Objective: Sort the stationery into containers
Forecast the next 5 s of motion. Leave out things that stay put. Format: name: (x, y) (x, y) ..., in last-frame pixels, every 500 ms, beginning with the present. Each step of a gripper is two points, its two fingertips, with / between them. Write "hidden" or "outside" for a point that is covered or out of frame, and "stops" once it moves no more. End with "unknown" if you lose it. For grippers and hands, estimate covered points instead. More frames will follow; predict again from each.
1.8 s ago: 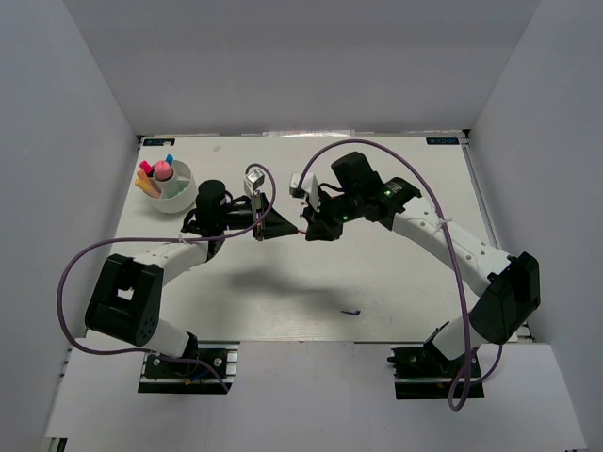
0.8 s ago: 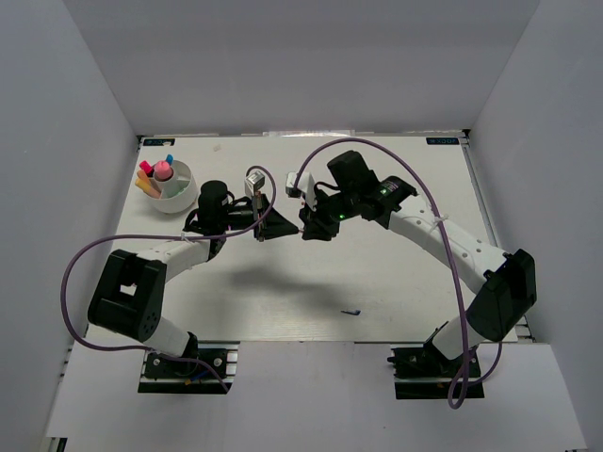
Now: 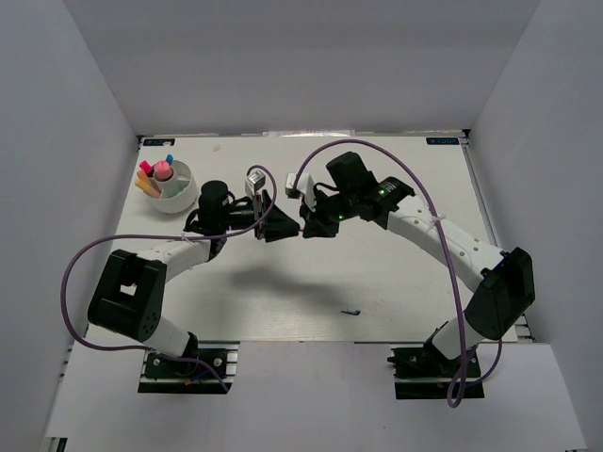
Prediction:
red pen: (323, 200) (323, 200) (323, 200) (323, 200) (323, 200) (323, 200) (321, 199) (307, 204) (288, 223) (272, 245) (263, 261)
red pen cap: (305, 231) (342, 236) (362, 231) (369, 230) stops
robot's left gripper: (298, 232)/(300, 226) (279, 178)/(285, 176) (295, 170)/(300, 175) (306, 193)/(307, 198) (304, 198)/(306, 204) (306, 200)/(307, 206) (308, 202)/(308, 203) (288, 209)/(288, 210) (262, 204)/(263, 205) (250, 255)/(250, 256) (244, 261)/(244, 262)
robot's right gripper: (303, 234)/(303, 233) (339, 240)/(340, 239) (365, 232)/(366, 231) stops

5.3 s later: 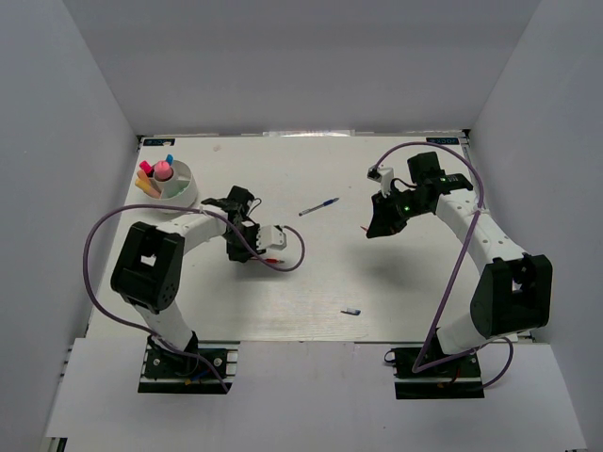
red pen: (263, 260) (266, 252) (277, 215) (281, 224) (293, 226) (297, 222) (295, 215) stops
red pen cap: (368, 231) (366, 234) (347, 255) (334, 261) (328, 257) (330, 246) (338, 233) (334, 226) (331, 226) (332, 229) (333, 233)
robot's left gripper: (245, 255)/(245, 261) (249, 257)/(249, 258) (261, 214)/(261, 215) (266, 216)/(265, 217) (280, 214)/(280, 214) (282, 213)/(282, 214) (279, 207)/(279, 208) (283, 206)/(283, 207) stops
robot's right gripper: (368, 234)/(369, 234) (367, 237)/(368, 236) (347, 259)/(347, 259) (334, 263)/(334, 263) (326, 259)/(326, 259) (328, 249)/(328, 248) (337, 237)/(337, 236) (334, 228)/(334, 227) (330, 229)/(330, 229) (332, 237)/(333, 236) (333, 235)/(333, 235)

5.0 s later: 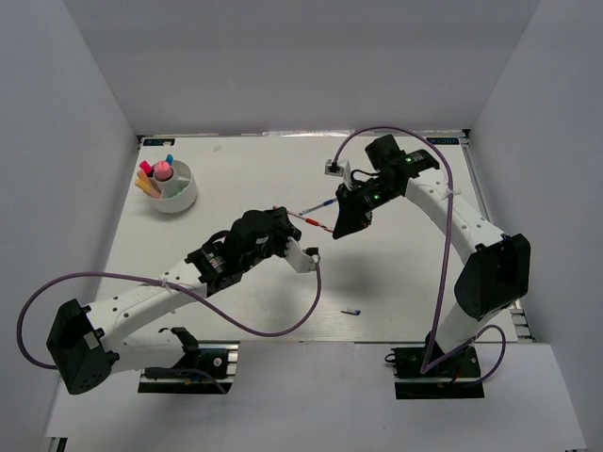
red pen: (300, 217) (300, 218) (301, 218) (302, 219) (300, 219) (296, 221) (287, 220) (292, 204) (299, 185) (307, 170) (312, 165)
red pen cap: (333, 233) (331, 233) (328, 233) (327, 232) (326, 230) (323, 232) (315, 230) (317, 218) (320, 204) (324, 192) (329, 188)
robot's left gripper: (285, 210)/(284, 211) (285, 211)/(285, 211) (286, 211)/(286, 212) (290, 213)/(290, 214) (286, 216)/(286, 217) (288, 216)/(288, 217) (300, 220)/(297, 227) (297, 219)/(294, 229) (260, 148)/(284, 175) (258, 116)/(276, 115) (260, 137)/(266, 128)
robot's right gripper: (333, 235)/(333, 235) (331, 237)/(331, 236) (329, 236)/(330, 235) (327, 237)/(327, 236) (324, 233)/(324, 233) (324, 236)/(324, 234) (313, 233)/(313, 232) (313, 232)/(314, 231) (322, 207)/(323, 206) (324, 198)/(324, 197) (330, 193)/(330, 192)

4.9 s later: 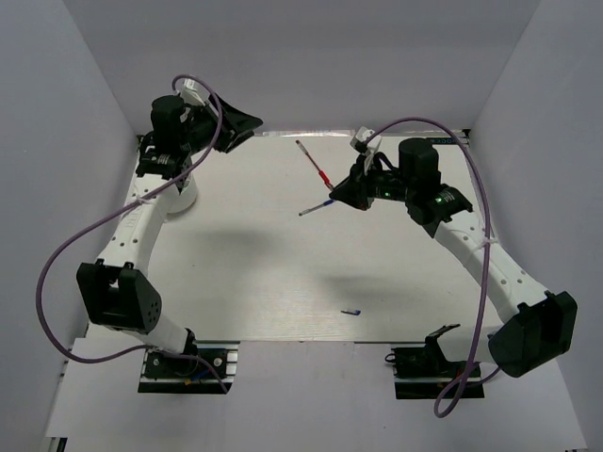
red pen: (314, 164) (307, 169) (302, 169) stops
red pen cap: (330, 187) (325, 191) (320, 192) (315, 194) stops
robot's left gripper: (253, 131)/(261, 121) (269, 133)/(273, 126) (274, 141)/(277, 134) (282, 144)/(285, 137) (286, 146)/(289, 141) (288, 146)/(288, 146) (291, 146)/(291, 145) (296, 145)/(296, 144) (297, 147)/(298, 147) stops
robot's right gripper: (330, 193)/(330, 192) (325, 196)/(326, 195) (320, 196)/(320, 195) (314, 199)/(315, 198) stops

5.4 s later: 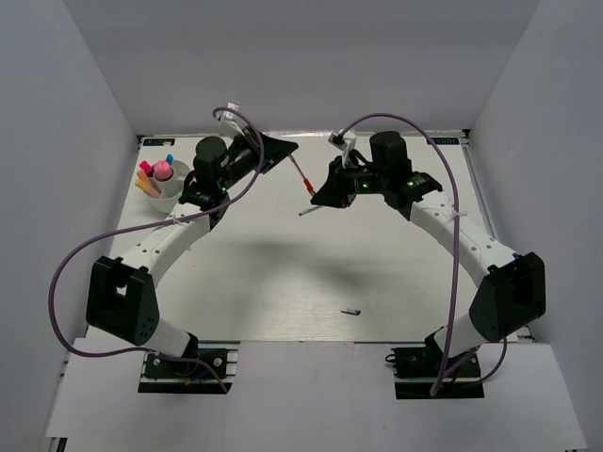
red pen: (301, 172) (300, 170) (301, 169) (303, 168) (305, 167) (301, 168) (301, 184) (304, 192) (315, 191) (336, 194) (332, 201)
red pen cap: (313, 194) (313, 191) (314, 191) (314, 190) (315, 190) (311, 190) (311, 206) (313, 214) (323, 212) (339, 214) (334, 218)
robot's left gripper: (298, 147)/(298, 147) (297, 145)/(297, 145) (299, 145)/(299, 145) (302, 146)/(302, 146) (305, 137)/(305, 137) (296, 135)/(297, 135) (299, 160)/(299, 160) (301, 161)/(301, 161) (276, 145)/(295, 142) (290, 189)/(292, 212) (319, 235)/(312, 253)
robot's right gripper: (310, 199)/(311, 198) (309, 195)/(310, 194) (309, 195)/(310, 194) (312, 198)/(313, 198) (311, 196)/(317, 189) (311, 200)/(321, 187) (302, 192)/(310, 182) (296, 193)/(297, 193) (310, 186)/(311, 186) (329, 199)/(329, 200) (325, 203)/(326, 204)

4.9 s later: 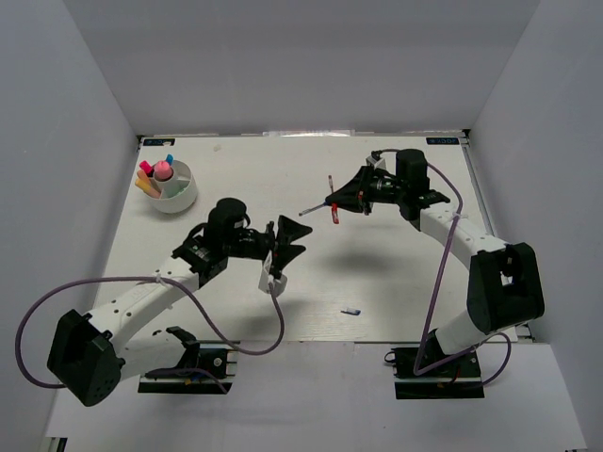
red pen: (333, 199) (328, 210) (322, 217) (320, 222) (317, 220) (298, 177) (253, 148) (221, 148) (188, 148) (180, 156) (185, 168)
red pen cap: (335, 216) (331, 225) (325, 231) (324, 236) (322, 240) hidden hidden hidden hidden hidden hidden
robot's left gripper: (312, 230)/(306, 247) (330, 232)/(324, 247) (335, 238)/(329, 250) (332, 238)/(331, 241) (329, 248)/(329, 248) (332, 198)/(332, 198) (226, 128)/(226, 128) (176, 118)/(176, 118) (172, 119)/(172, 119) (176, 131)/(176, 131) (170, 142)/(183, 143)
robot's right gripper: (327, 199)/(327, 200) (321, 211)/(321, 212) (315, 218)/(316, 219) (314, 223)/(314, 224) (315, 215)/(324, 232) (353, 181)/(364, 193) (366, 167)/(380, 174) (367, 169)/(378, 176) stops

